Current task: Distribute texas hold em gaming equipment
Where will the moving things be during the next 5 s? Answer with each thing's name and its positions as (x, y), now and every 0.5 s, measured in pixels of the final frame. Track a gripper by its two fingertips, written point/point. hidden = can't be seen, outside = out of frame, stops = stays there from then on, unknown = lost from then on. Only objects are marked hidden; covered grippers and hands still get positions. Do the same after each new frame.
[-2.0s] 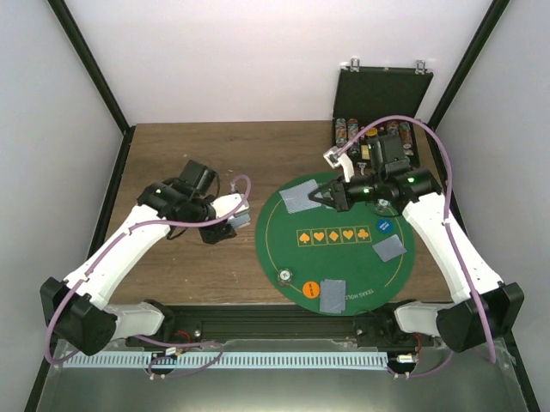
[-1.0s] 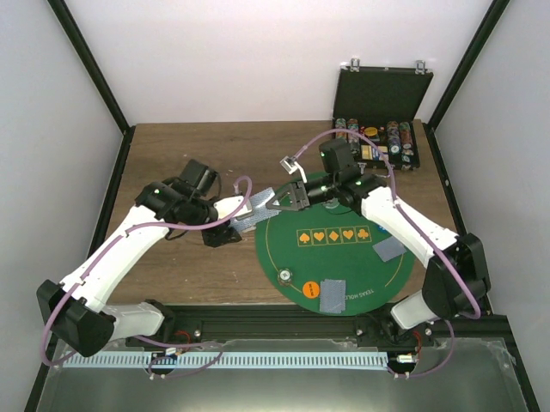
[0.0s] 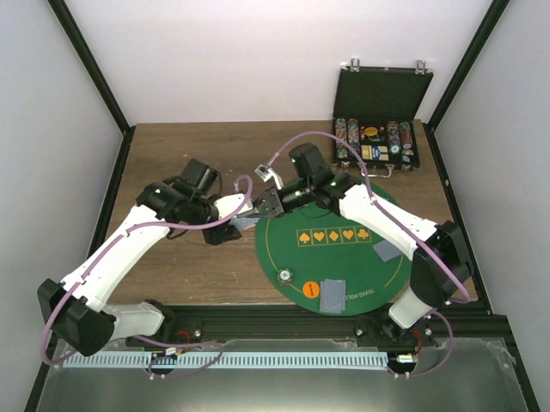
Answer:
blue-backed playing card: (243, 213) (245, 212) (247, 211) (249, 210) (252, 206) (257, 200) (263, 194) (335, 225) (377, 245) (388, 251) (389, 253)
right gripper: (242, 209)/(243, 216) (245, 206)/(246, 214) (248, 205)/(250, 212) (251, 206)/(253, 209) (256, 202)/(257, 205) (262, 196)/(262, 199) (268, 190)/(268, 192) (334, 221)/(336, 223) (371, 242)/(373, 244) (381, 247)/(384, 249) (385, 249)/(387, 251)

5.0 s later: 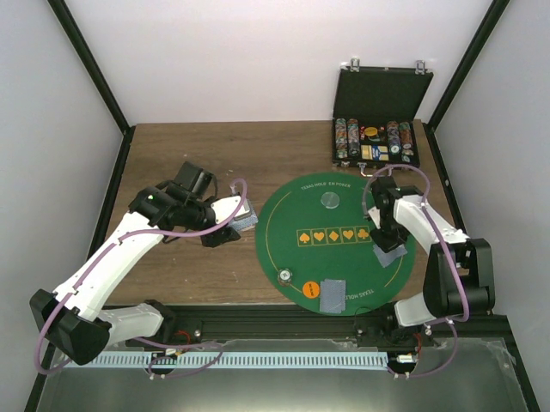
two of spades card: (242, 216) (242, 216) (242, 216) (242, 216) (243, 217) (244, 217) (247, 215) (285, 184) hidden hidden (289, 238)
right gripper: (385, 249)/(388, 251) (386, 251)/(394, 249) (371, 197)/(381, 213) (287, 192)/(285, 200) (257, 198)/(256, 204) (252, 204)/(252, 209) (256, 206)/(256, 209) (297, 179)/(297, 182) (297, 221)/(299, 223) (288, 250)/(290, 251) (287, 250)/(290, 251)

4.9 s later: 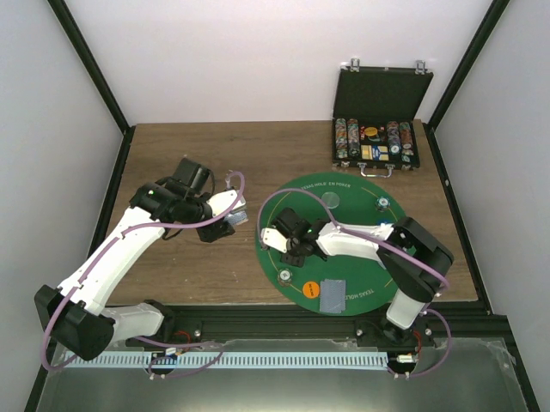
spade face card: (233, 212) (233, 212) (233, 212) (233, 212) (234, 214) (235, 215) (235, 215) (236, 213) (245, 207) (253, 200) (301, 188)
right gripper: (287, 251)/(290, 251) (286, 250)/(293, 251) (283, 249)/(296, 251) (279, 236)/(292, 242) (273, 185)/(263, 202) (246, 197)/(245, 211) (239, 200)/(239, 214) (245, 198)/(244, 210) (252, 197)/(252, 204) (260, 195)/(260, 198) (307, 193)/(308, 196)

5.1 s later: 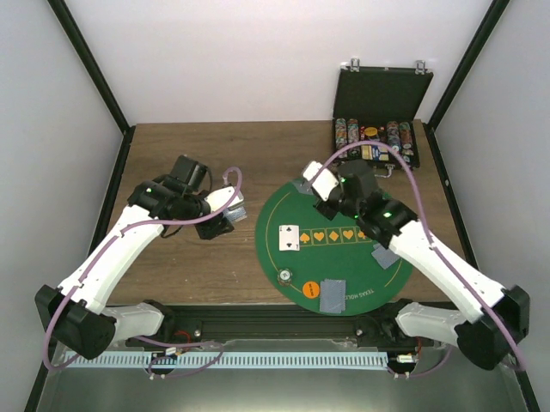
spade face card: (308, 186) hidden hidden hidden hidden hidden hidden (309, 238) stops
right gripper: (314, 193)/(315, 196) (311, 237)/(313, 240) (309, 242)/(311, 245) (307, 245)/(310, 247) (305, 245)/(313, 249) (299, 245)/(313, 251) (289, 245)/(305, 252) (278, 249)/(294, 254) (278, 245)/(296, 252) (279, 240)/(297, 249) (273, 215)/(294, 227)

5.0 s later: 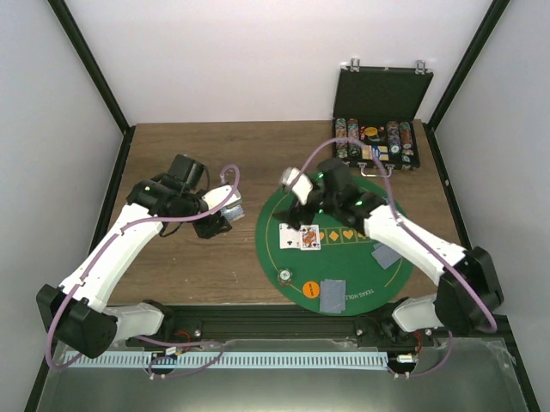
red diamond pip card: (229, 208) (230, 208) (230, 208) (230, 208) (230, 208) (230, 208) (230, 208) (230, 207) (232, 206) (235, 204) (239, 200)
right gripper: (273, 215)/(294, 227) (252, 185)/(248, 195) (238, 195)/(235, 206) (236, 197)/(235, 208) (236, 196)/(235, 207) (236, 195)/(235, 207) (233, 196)/(233, 208) (236, 196)/(236, 206) (238, 195)/(239, 204) (240, 195)/(241, 200) (242, 193)/(243, 195)

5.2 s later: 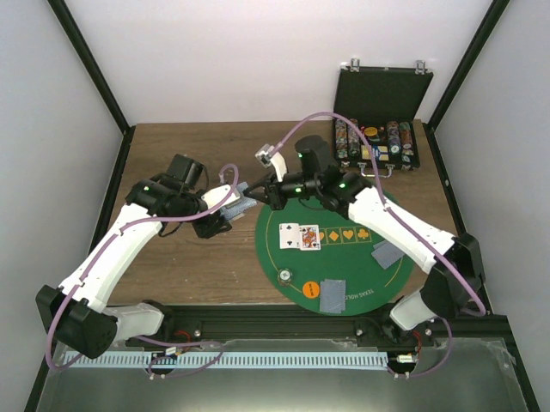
red diamond pip card: (241, 198) (290, 177) hidden (332, 235) stops
right gripper: (243, 191)/(244, 194) (295, 173)/(296, 176) (327, 224)/(329, 227) (332, 245)/(334, 248) (330, 248)/(334, 250) (327, 246)/(336, 249) (315, 237)/(331, 244) (286, 223)/(297, 232) (258, 209)/(263, 219) (234, 197)/(234, 208) (236, 197)/(235, 208)

